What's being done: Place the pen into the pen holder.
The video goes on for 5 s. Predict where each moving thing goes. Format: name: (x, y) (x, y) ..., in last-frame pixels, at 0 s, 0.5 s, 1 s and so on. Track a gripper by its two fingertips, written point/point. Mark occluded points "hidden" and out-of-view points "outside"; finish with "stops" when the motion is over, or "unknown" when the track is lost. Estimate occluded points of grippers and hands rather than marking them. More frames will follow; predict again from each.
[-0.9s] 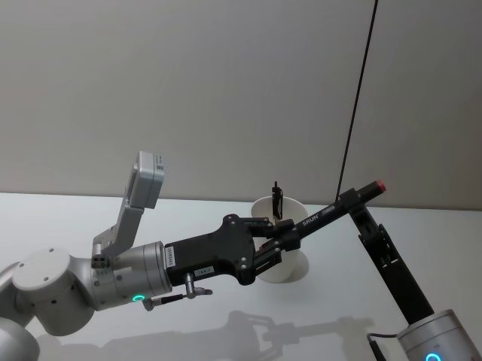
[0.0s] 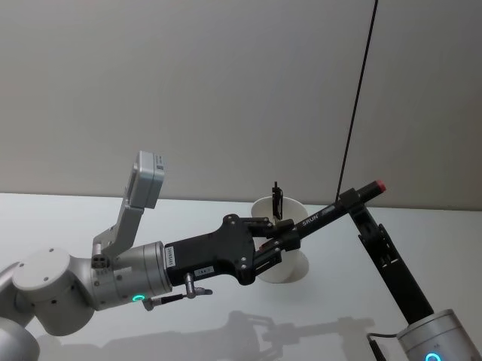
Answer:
black marker with red ends: (322, 218) (322, 218) (323, 219) (332, 216) (358, 208) (372, 185) (362, 168) (348, 164) (329, 167) (308, 175) (301, 182)
left gripper: (291, 224)/(298, 241) (291, 219)/(303, 248) (287, 213)/(307, 256) stops
right gripper: (347, 193)/(350, 202) (347, 193)/(350, 202) (348, 193)/(351, 201) (356, 191)/(359, 200) (383, 185)/(385, 193) (394, 162)/(397, 171) (379, 145)/(386, 152) (360, 143)/(371, 148) (339, 144)/(352, 148) (316, 151)/(330, 154) (305, 159)/(318, 161)

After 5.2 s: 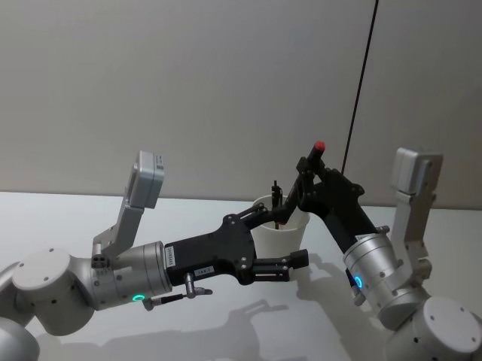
black marker with red ends: (301, 183) (302, 211) (292, 226) (282, 230) (278, 232) stops
left gripper: (286, 211)/(307, 257) (286, 211)/(307, 257) (286, 211)/(307, 257) (286, 211)/(307, 257) (282, 213)/(305, 258) (272, 215)/(299, 258) (249, 219)/(283, 257) (223, 219)/(261, 253) (191, 218)/(234, 248) (156, 214)/(205, 241) (144, 213)/(195, 239)
right gripper: (304, 162)/(317, 162) (295, 162)/(321, 160) (285, 163)/(330, 160) (311, 153)/(358, 155) (324, 166)/(373, 168) (328, 200)/(379, 196) (332, 245)/(384, 234) (332, 253)/(385, 240) stops

